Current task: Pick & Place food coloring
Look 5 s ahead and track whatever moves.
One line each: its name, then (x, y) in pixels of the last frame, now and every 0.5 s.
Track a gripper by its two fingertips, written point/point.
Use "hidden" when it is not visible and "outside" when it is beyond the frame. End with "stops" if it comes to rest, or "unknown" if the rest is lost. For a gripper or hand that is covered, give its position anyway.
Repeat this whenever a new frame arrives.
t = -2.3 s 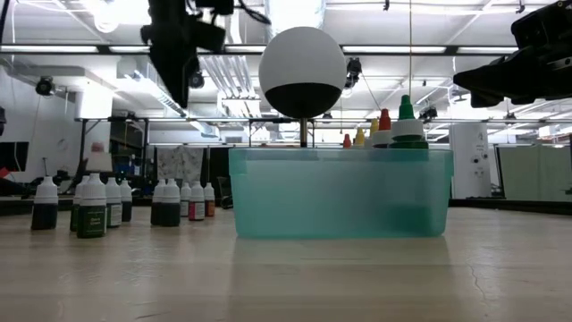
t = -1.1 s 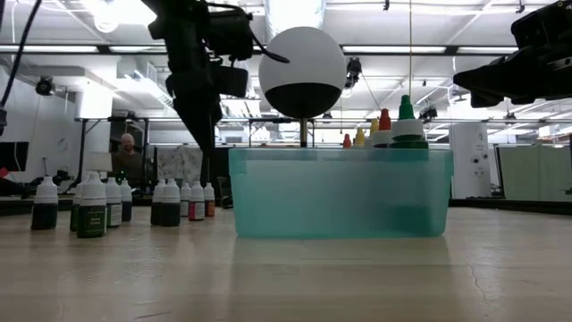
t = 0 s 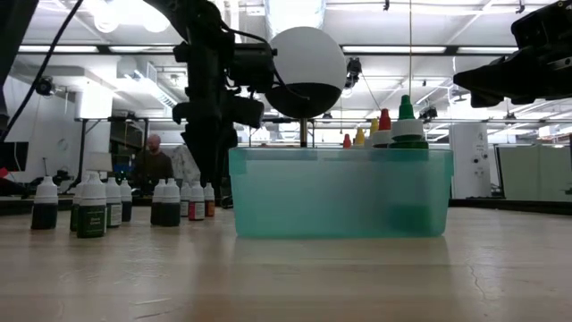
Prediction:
small dropper bottle with orange label: (209, 199) (209, 199) (209, 199) (209, 199) (209, 199) (209, 199) hidden hidden (255, 129) (278, 128) hidden
robot's left gripper: (220, 185)/(214, 184) (218, 195)/(211, 195) (217, 196)/(211, 197) (215, 200)/(210, 201) (216, 200)/(213, 201) (216, 201)/(214, 201) (221, 182)/(219, 182) (243, 146)/(242, 145) (260, 122)/(259, 121) (282, 127)/(281, 126) (298, 138)/(298, 137)

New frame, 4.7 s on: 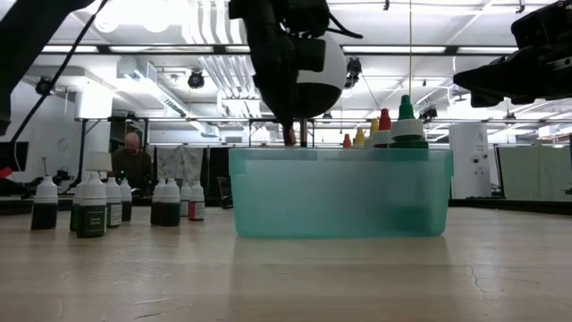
robot's left gripper: (292, 130)/(292, 129) (297, 150)/(297, 149) (300, 171)/(300, 170) (310, 180)/(310, 179) (308, 191)/(308, 191) (309, 198)/(309, 198) (309, 197)/(309, 197) (309, 197)/(309, 197) (309, 197)/(309, 197) (310, 197)/(309, 197) (309, 190)/(309, 190)

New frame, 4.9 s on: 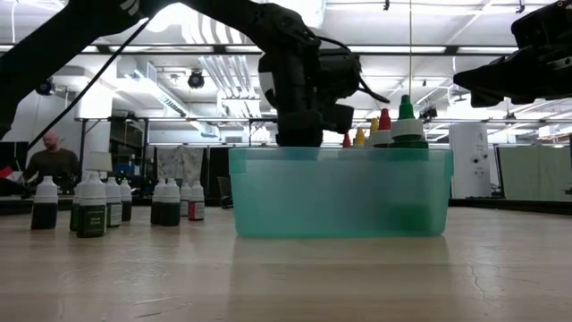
robot's left gripper: (309, 193)/(309, 193) (303, 188)/(302, 188) (300, 156)/(300, 155) (278, 127)/(277, 124) (228, 126)/(226, 123) (202, 116)/(199, 112) (203, 133)/(199, 130) (203, 155)/(199, 153) (195, 167)/(193, 167) (192, 184)/(189, 184) (194, 184)/(191, 183)

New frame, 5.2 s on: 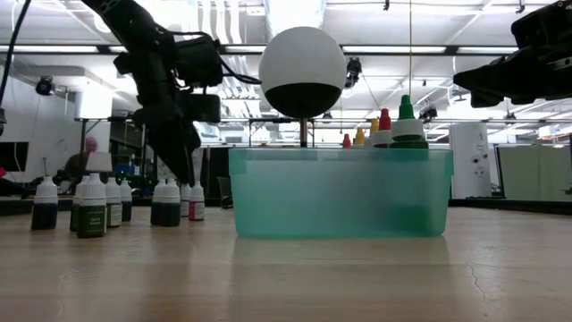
small dropper bottle with white label: (186, 199) (186, 199) (186, 199) (186, 199) (186, 199) (186, 199) (186, 199) (186, 199) (186, 196) (204, 164) (233, 128)
robot's left gripper: (196, 183)/(193, 182) (194, 181)/(190, 181) (193, 183)/(187, 183) (199, 182)/(192, 181) (196, 191)/(187, 190) (195, 197)/(186, 198) (196, 197)/(187, 198) (195, 197)/(191, 198) (195, 194)/(193, 194) (211, 161)/(210, 160) (238, 126)/(237, 125)

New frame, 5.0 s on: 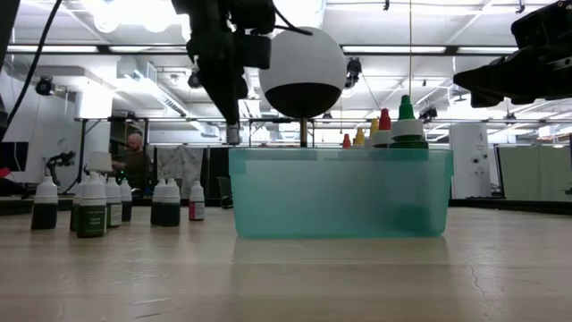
small dropper bottle with white label: (233, 128) (255, 141) hidden hidden hidden hidden hidden hidden hidden hidden hidden
robot's left gripper: (238, 126)/(237, 125) (260, 139)/(260, 138) (272, 158)/(272, 158) (281, 179)/(281, 179) (275, 190)/(275, 189) (277, 195)/(277, 195) (278, 195)/(278, 195) (276, 194)/(276, 194) (279, 178)/(279, 177) (294, 138)/(294, 136) (280, 121)/(279, 117)

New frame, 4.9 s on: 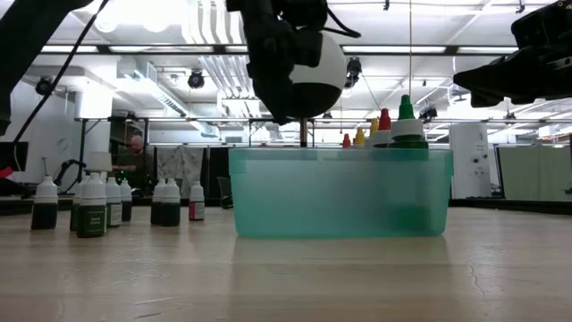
robot's left gripper: (284, 122)/(283, 119) (262, 108)/(260, 104) (225, 101)/(222, 96) (164, 119)/(159, 114) (142, 144)/(135, 141) (133, 151)/(125, 148) (133, 165)/(125, 163) (138, 169)/(121, 166) (146, 184)/(128, 183) (135, 200)/(116, 201) (140, 200)/(121, 201)

